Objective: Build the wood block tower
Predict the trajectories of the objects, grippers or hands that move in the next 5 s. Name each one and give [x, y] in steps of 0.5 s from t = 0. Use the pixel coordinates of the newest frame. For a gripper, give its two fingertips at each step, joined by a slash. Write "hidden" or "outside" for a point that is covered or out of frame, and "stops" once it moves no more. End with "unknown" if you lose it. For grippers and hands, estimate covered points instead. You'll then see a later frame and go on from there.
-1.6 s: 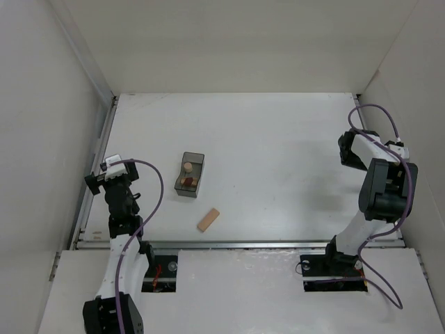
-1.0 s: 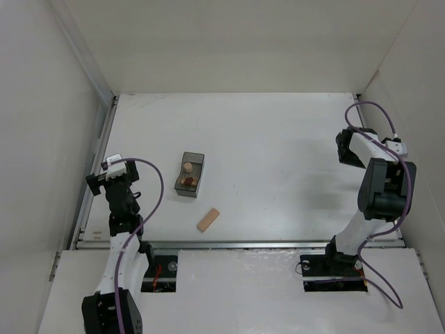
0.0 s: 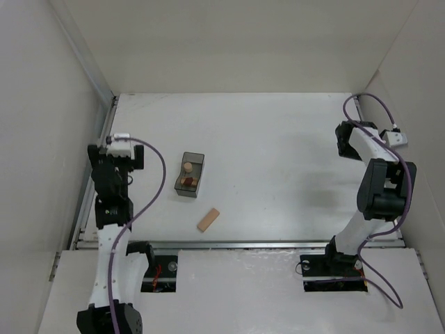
smoky transparent plastic bin: [189, 175] [189, 175] [189, 175] [185, 168] [186, 158] [195, 161] [196, 167] [196, 168] [196, 167] [197, 164] [197, 162]
short rectangular wooden block: [189, 182] [189, 182] [189, 182] [183, 176] [177, 167] hidden [191, 169] [191, 169] [191, 168] [201, 174] [214, 181]
small light wooden cube: [188, 167] [188, 167] [188, 167] [188, 166] hidden hidden [204, 161] [204, 161] [204, 160] [219, 176] [239, 197]
small dark red block: [188, 182] [188, 182] [188, 182] [183, 176] [179, 168] hidden [192, 174] [192, 174] [192, 173] [207, 186] [227, 203]
robot's left gripper: [103, 146]/[134, 147] [162, 165]/[175, 171] [170, 179]/[178, 182] [177, 180]/[178, 180] [173, 151]/[174, 152] [189, 162]/[199, 177] [181, 143]/[198, 156] [187, 157]/[199, 166] [190, 157]/[197, 162] [197, 153]/[204, 160] [195, 150]/[203, 157]
robot's right gripper: [393, 159]/[399, 179] [303, 128]/[327, 136] [274, 135]/[298, 136] [277, 136]/[301, 137] [279, 135]/[304, 136] [281, 137]/[305, 138] [280, 138]/[305, 139] [280, 140]/[304, 141] [279, 141]/[303, 141] [279, 141]/[304, 141] [275, 144]/[300, 143]

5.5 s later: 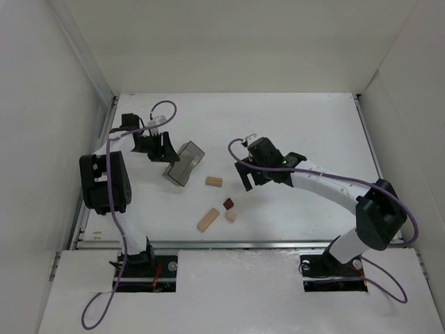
small light wooden cube: [231, 216] [225, 225] hidden hidden hidden [212, 247] [212, 247] hidden hidden hidden [278, 177]
robot's left gripper: [173, 160]/[179, 159] [153, 167]/[163, 162] [141, 154]/[154, 153] [141, 158]/[154, 157] [140, 158]/[153, 158] [137, 159]/[151, 158] [127, 151]/[143, 152] [126, 154]/[143, 155] [126, 155]/[143, 157] [158, 148]/[171, 156] [204, 198]/[211, 216]
robot's right gripper: [245, 184]/[263, 174] [228, 223]/[238, 206] [217, 248]/[222, 235] [216, 246]/[218, 241] [214, 249]/[221, 237] [208, 239]/[227, 228] [201, 248]/[218, 242] [208, 247]/[221, 245] [210, 244]/[218, 242] [250, 190]/[258, 190] [278, 178]/[285, 179]

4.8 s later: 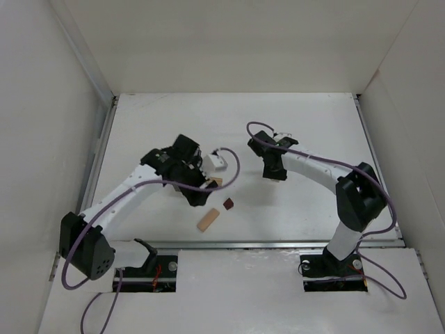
long flat wooden block: [208, 220] [208, 220] [207, 214] [227, 182] [240, 182] [243, 186] stops
small light wooden cube: [275, 178] [282, 175] [285, 174] [296, 168] hidden hidden [287, 161] hidden hidden hidden hidden
robot's left gripper: [196, 187]/[204, 203] [203, 209]/[210, 226] [209, 211]/[211, 217] [236, 167]/[238, 174] [243, 180]/[243, 187] [247, 177]/[247, 195] [241, 148]/[245, 169] [257, 159]/[258, 182] [260, 162]/[261, 174] [259, 164]/[260, 172] [245, 177]/[246, 184]
robot's right gripper: [273, 177]/[280, 178] [279, 173]/[287, 174] [283, 172]/[290, 174] [300, 160]/[307, 163] [321, 154]/[329, 158] [309, 160]/[317, 163] [283, 158]/[289, 160] [260, 162]/[265, 163] [257, 165]/[261, 166] [256, 165]/[262, 166] [284, 165]/[304, 173]

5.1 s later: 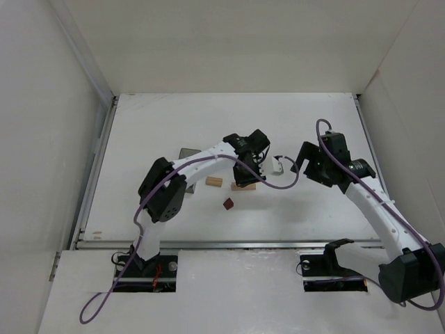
short rectangular wooden block: [214, 182] [214, 182] [214, 182] [214, 182] [214, 182] [214, 182] [214, 182] [214, 182] hidden [215, 182] [229, 160]
robot's left gripper: [243, 180]/[244, 187] [239, 184]/[240, 190] [243, 183]/[244, 189] [243, 182]/[244, 188] [243, 182]/[244, 188] [243, 179]/[245, 189] [246, 167]/[249, 181] [207, 164]/[211, 177] [211, 172]/[212, 187] [217, 181]/[217, 187] [233, 153]/[235, 159]
robot's right gripper: [292, 169]/[313, 178] [304, 174]/[327, 184] stops

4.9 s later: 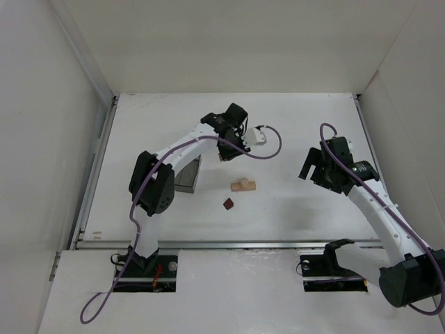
short rectangular wooden block: [227, 156] [241, 177] [242, 178] [243, 179] [244, 179] [244, 179] [244, 180] [244, 180] [244, 180] hidden hidden
robot's left gripper: [229, 154]/[231, 160] [243, 176]/[245, 182] [245, 176]/[246, 183] [246, 177]/[247, 184] [247, 178]/[248, 184] [247, 178]/[248, 184] [247, 179]/[248, 185] [247, 172]/[250, 186] [228, 172]/[235, 187] [225, 197]/[233, 210] [226, 196]/[236, 208]

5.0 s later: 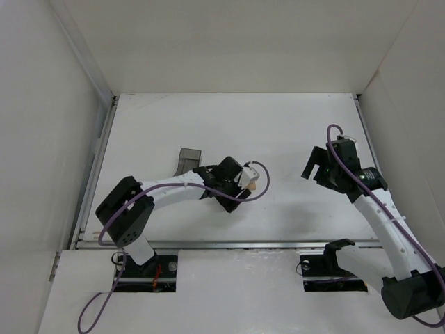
robot's left gripper: [226, 196]/[236, 208] [230, 199]/[234, 204] [223, 201]/[225, 207] [246, 175]/[247, 182] [249, 171]/[250, 178] [247, 170]/[249, 176] [247, 174]/[249, 180] [247, 175]/[249, 181] [247, 174]/[250, 181] [244, 161]/[250, 176] [111, 113]/[141, 114]
robot's right gripper: [304, 173]/[327, 182] [304, 173]/[327, 182] [304, 173]/[327, 182] [303, 172]/[326, 181] [303, 173]/[326, 181] [303, 173]/[326, 181] [303, 172]/[326, 181] [303, 172]/[326, 181] [304, 172]/[327, 181] [303, 172]/[326, 181] [316, 157]/[341, 167]

